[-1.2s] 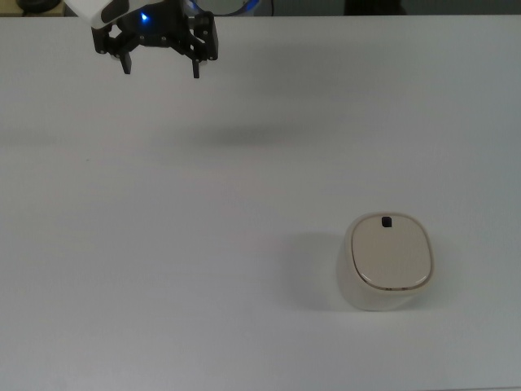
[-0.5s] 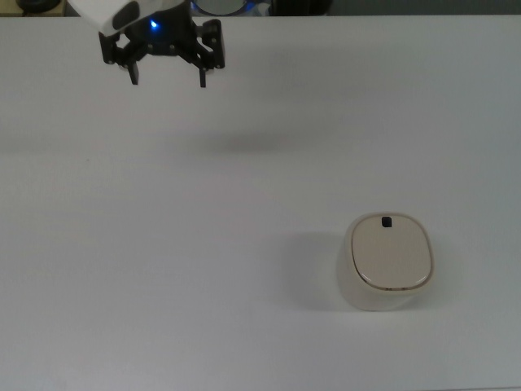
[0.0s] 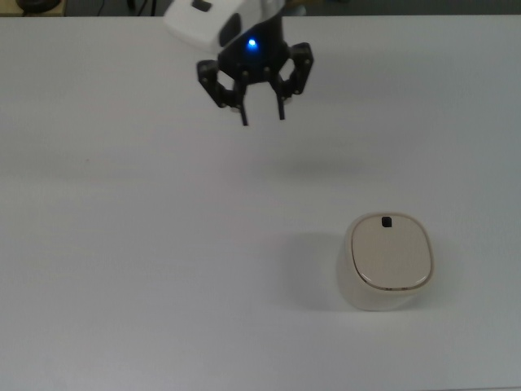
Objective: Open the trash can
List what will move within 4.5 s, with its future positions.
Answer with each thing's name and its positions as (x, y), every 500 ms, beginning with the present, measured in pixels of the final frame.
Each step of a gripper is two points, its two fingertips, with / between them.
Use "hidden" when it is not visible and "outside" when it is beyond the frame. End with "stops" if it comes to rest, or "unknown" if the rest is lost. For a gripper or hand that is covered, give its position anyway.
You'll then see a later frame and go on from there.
beige trash can lid: (392, 252) (392, 252) (392, 252) (392, 252) (398, 255) (405, 263) (406, 268) stops
gripper: (247, 120)/(283, 114) (334, 169)/(335, 168) (376, 214)/(376, 214) (389, 228)/(390, 227) (394, 226)/(395, 225) (308, 170)/(314, 169) (178, 91)/(220, 88) (121, 70)/(185, 72) (131, 73)/(194, 73) (134, 74)/(197, 73)

